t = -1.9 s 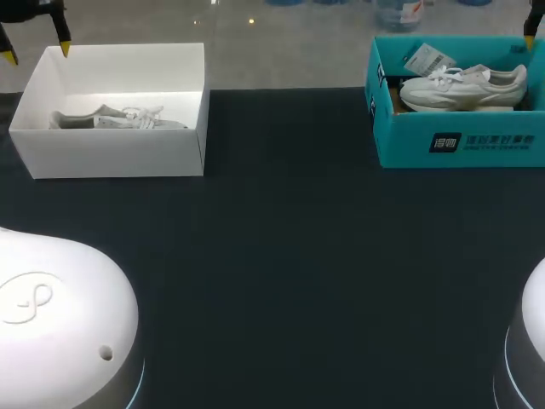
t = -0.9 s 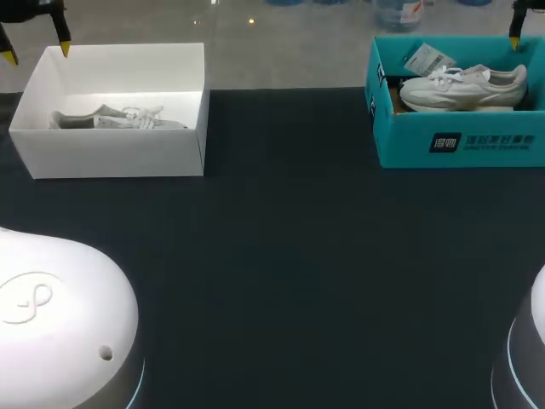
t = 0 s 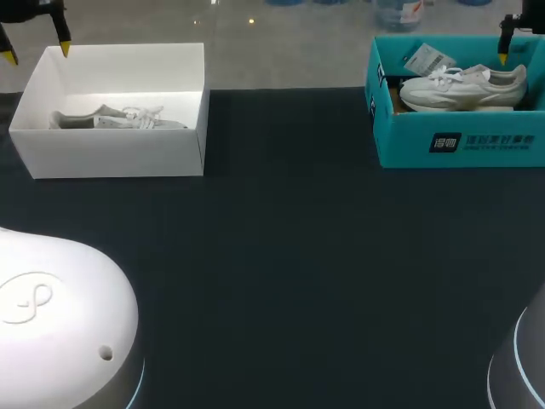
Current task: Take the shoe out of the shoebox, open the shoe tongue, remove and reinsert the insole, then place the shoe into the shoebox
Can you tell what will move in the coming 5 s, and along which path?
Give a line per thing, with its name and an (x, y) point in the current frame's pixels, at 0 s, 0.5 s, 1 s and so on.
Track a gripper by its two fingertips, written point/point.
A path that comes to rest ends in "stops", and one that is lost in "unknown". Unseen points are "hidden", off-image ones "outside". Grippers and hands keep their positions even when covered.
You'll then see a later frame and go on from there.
white sneaker: (464, 90) (464, 90) (464, 90) (466, 90) (463, 89) (467, 81) (472, 62) (473, 40) (458, 44) (448, 57) (447, 67)
robot's right gripper: (505, 63)/outside (501, 74)/(540, 75) (502, 85)/(539, 87) (501, 93)/(533, 96) (516, 97)/(523, 98) (522, 90)/(527, 91) (534, 62)/(540, 62) (538, 32)/(543, 32) (522, 39)/(529, 38) (513, 52)/(520, 52) (516, 55)/(523, 54)

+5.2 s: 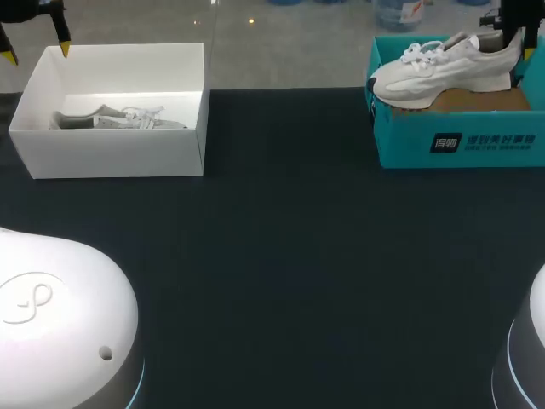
white sneaker: (446, 72) (411, 92) (376, 124) (359, 167) (352, 180) (345, 193) (323, 220) (298, 250) (282, 278) stops
robot's right gripper: (516, 58)/(523, 57) (483, 78)/(490, 77) (452, 111)/(459, 110) (437, 153)/(444, 152) (428, 166)/(435, 166) (429, 172)/(437, 172) (395, 208)/(403, 208) (374, 228)/(382, 228) (360, 259)/(367, 259) (350, 266)/(363, 267) (331, 247)/(378, 249)

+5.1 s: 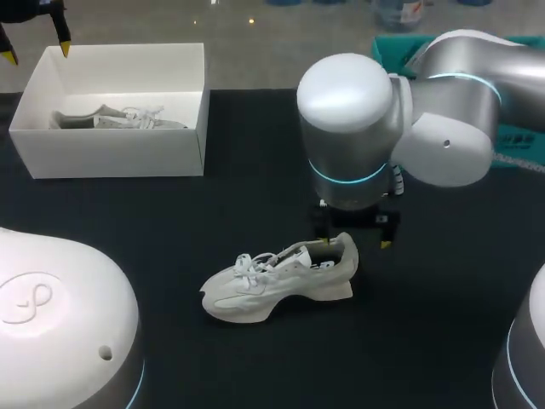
robot's right gripper: (331, 242)/(379, 244) (339, 249)/(388, 239) (361, 257)/(401, 231) (393, 240)/(415, 204) (416, 243)/(409, 204) (426, 257)/(420, 219) (431, 266)/(427, 226) (436, 277)/(433, 237) (431, 279)/(428, 239) (431, 279)/(428, 239) (428, 281)/(423, 241)

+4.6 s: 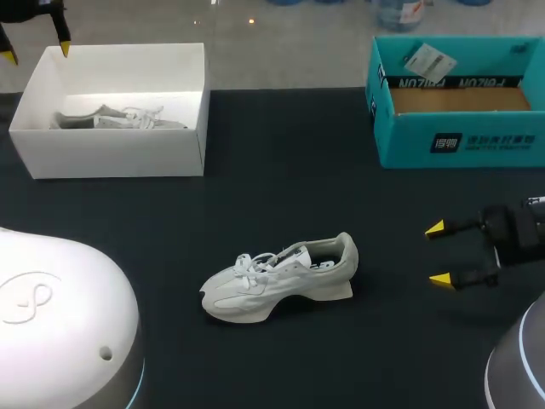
white sneaker: (280, 280) (280, 280) (280, 280) (280, 280) (280, 280) (280, 280) (278, 279) (278, 275) (289, 272) (300, 271) (301, 272)
robot's right gripper: (431, 279)/(428, 239) (422, 280)/(417, 240) (386, 273)/(377, 235) (363, 273)/(352, 238) (352, 280)/(341, 244) (344, 284)/(333, 249) (332, 290)/(322, 254) (329, 287)/(324, 254) (342, 292)/(340, 257) (352, 288)/(350, 253) (351, 291)/(350, 257)

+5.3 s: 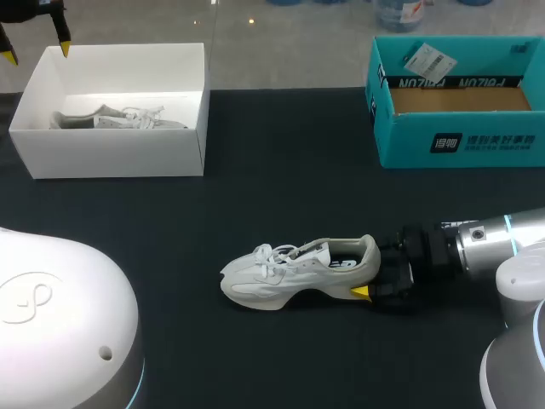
robot's left gripper: (63, 56)/(18, 63) (63, 56)/(18, 63) (63, 56)/(18, 63) (63, 56)/(18, 63) (63, 56)/(18, 63) (63, 56)/(18, 63) (80, 64)/(33, 73) (106, 97)/(58, 107) (147, 148)/(100, 160) (156, 150)/(114, 170) (170, 154)/(138, 182)
robot's right gripper: (351, 291)/(350, 257) (351, 291)/(350, 257) (351, 291)/(350, 257) (348, 284)/(349, 250) (342, 286)/(343, 253) stops

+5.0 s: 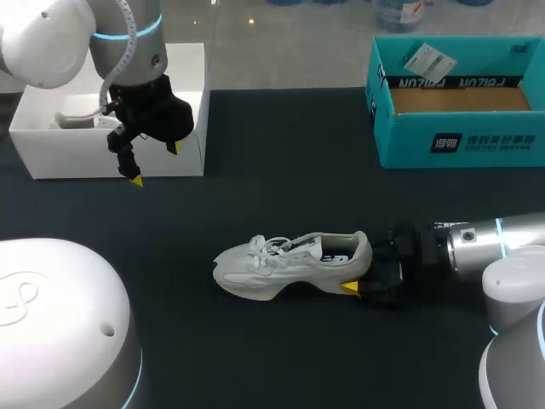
robot's left gripper: (170, 154)/(138, 182) (180, 158)/(170, 189) (179, 159)/(192, 187) (180, 173)/(214, 193) (179, 185)/(224, 189) (190, 204)/(235, 204) (234, 227)/(281, 226) (271, 236)/(317, 238) (274, 242)/(320, 246) (266, 240)/(311, 243) (269, 241)/(299, 242)

